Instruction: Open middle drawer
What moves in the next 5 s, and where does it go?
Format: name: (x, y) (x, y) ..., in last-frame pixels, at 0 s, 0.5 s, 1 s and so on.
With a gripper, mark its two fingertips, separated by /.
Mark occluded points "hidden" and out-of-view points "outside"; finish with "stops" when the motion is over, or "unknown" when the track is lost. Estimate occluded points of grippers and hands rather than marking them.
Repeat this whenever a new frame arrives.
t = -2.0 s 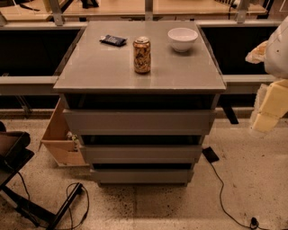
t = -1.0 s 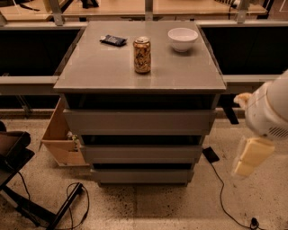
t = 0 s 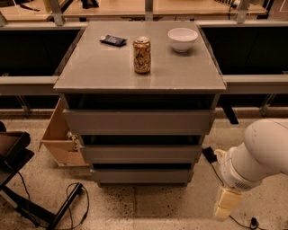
grey drawer: (141, 150) (141, 150) (141, 150) (141, 150) (141, 150) (141, 150) (141, 150) (141, 150) (141, 155) (141, 159) (141, 159)
robot gripper: (216, 152)/(219, 218) (199, 150)/(202, 208) (183, 153)/(186, 203) (178, 149)/(181, 196) (176, 147)/(179, 190) (176, 144)/(178, 185) (176, 142)/(177, 180) (177, 146)/(175, 171) (180, 154)/(179, 169) (184, 160)/(182, 170) (184, 162)/(183, 170)

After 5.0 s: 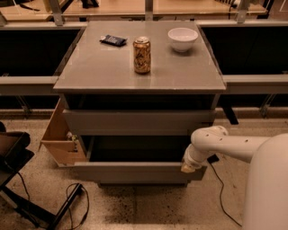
grey drawer: (141, 159) (141, 162) (141, 164) (141, 167) stops
robot gripper: (184, 162)/(183, 170) (185, 165)/(184, 176) (186, 169)/(185, 181) (187, 173)/(186, 185) (187, 173)/(186, 186) (188, 171)/(187, 189) (191, 164)/(189, 198) (189, 168)/(185, 206) (187, 194)/(182, 220) (186, 212)/(181, 228) (185, 202)/(180, 228)

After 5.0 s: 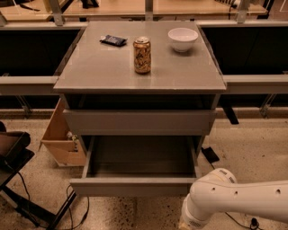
grey drawer: (141, 168) (141, 168) (141, 168) (141, 168) (141, 168) (141, 171) (141, 176) (140, 183) (140, 186) (141, 191) (141, 195)
robot gripper: (185, 202)/(180, 228) (181, 181)/(178, 224) (178, 170)/(176, 218) (178, 167)/(175, 214) (179, 168)/(175, 215) (176, 181)/(172, 217) (175, 193)/(172, 205) (176, 205)/(174, 218) (177, 209)/(176, 221) (180, 218)/(178, 228) (182, 223)/(180, 228)

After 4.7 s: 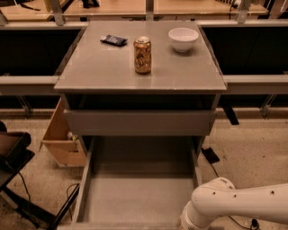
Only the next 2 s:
robot gripper: (181, 221)/(180, 228) (182, 224)/(181, 228) (182, 225)/(181, 228) (184, 218)/(182, 228) (189, 198)/(185, 228)

